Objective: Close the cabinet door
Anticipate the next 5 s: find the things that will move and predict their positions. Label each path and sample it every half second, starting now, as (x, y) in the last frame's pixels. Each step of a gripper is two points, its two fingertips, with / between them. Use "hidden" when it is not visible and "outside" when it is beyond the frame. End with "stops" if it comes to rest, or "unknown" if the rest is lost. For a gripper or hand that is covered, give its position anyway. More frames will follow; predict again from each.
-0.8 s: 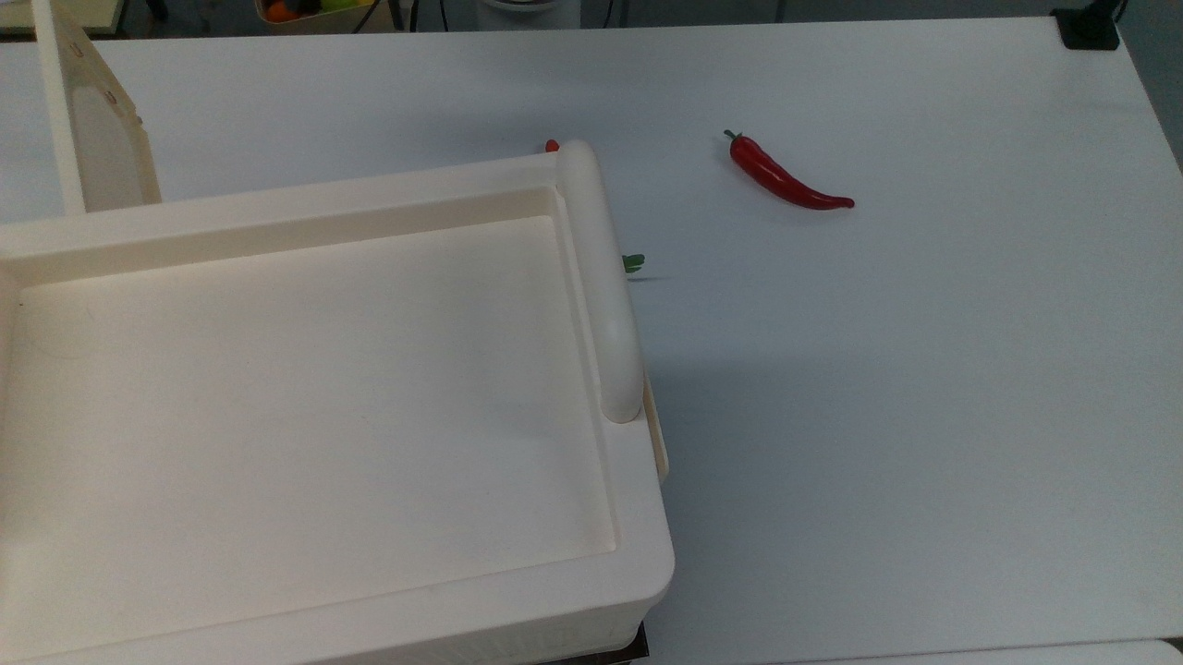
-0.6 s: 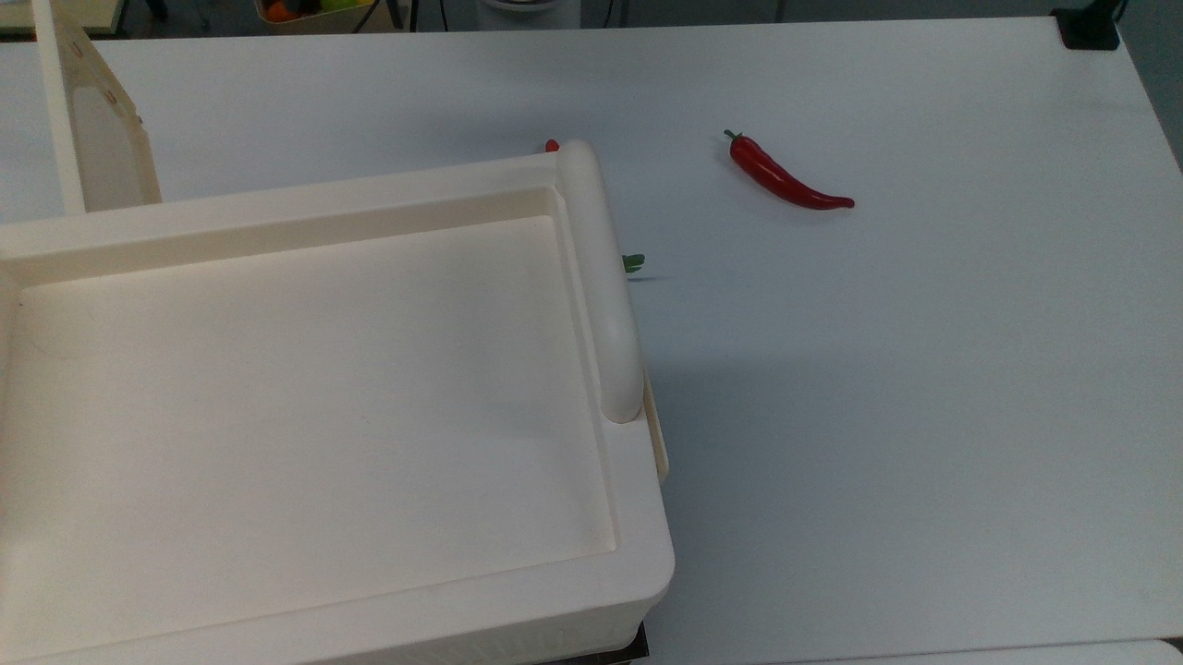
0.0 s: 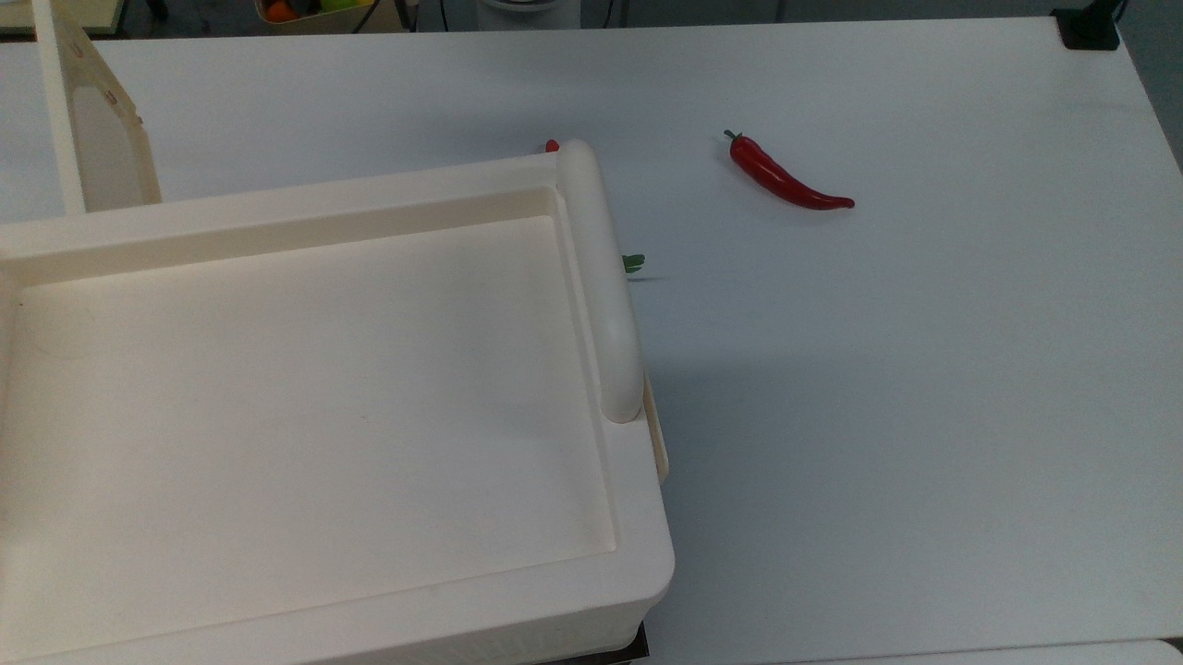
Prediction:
cream cabinet door: (113, 163) (113, 163) (113, 163) (113, 163) (113, 163) (113, 163) (150, 161) (199, 166) (261, 182) (296, 210) (320, 231)
gripper: (308, 25)/(408, 36) (309, 25)/(410, 36) (345, 36)/(382, 38) outside outside outside (11, 120)/(15, 119) (122, 143)/(125, 142) (281, 141)/(287, 138) (388, 162)/(398, 159) (455, 225)/(470, 222)

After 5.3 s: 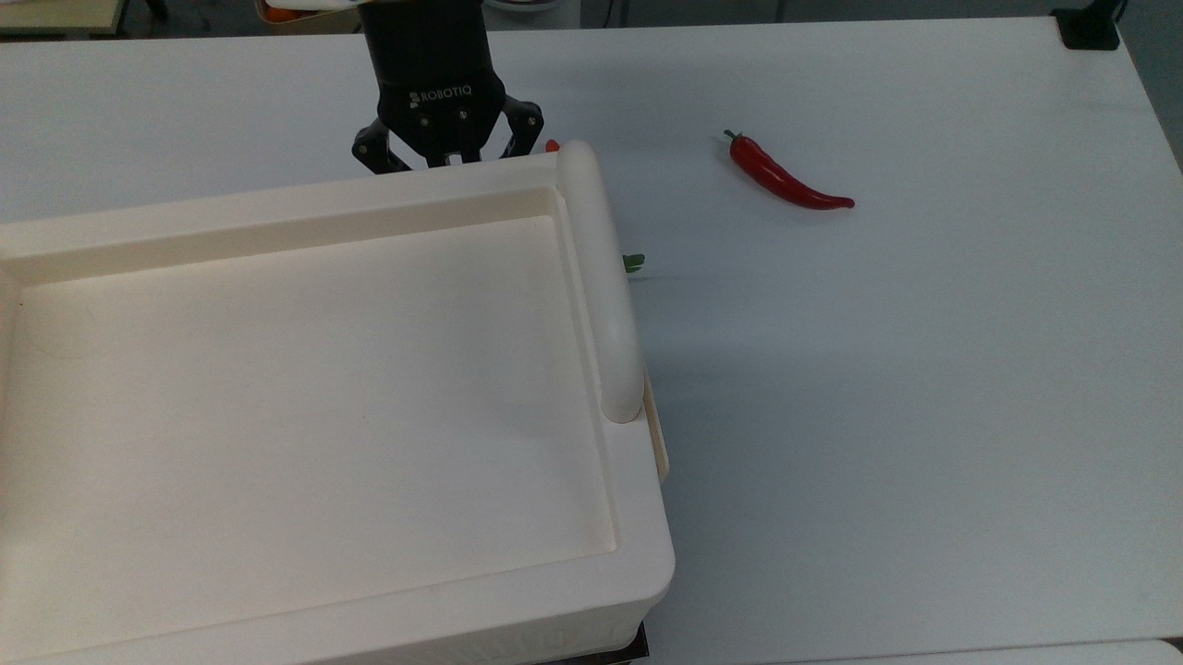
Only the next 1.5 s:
gripper: (471, 264)/(486, 261) (466, 293)/(486, 290) (475, 259)/(494, 256) (455, 123)/(475, 123)

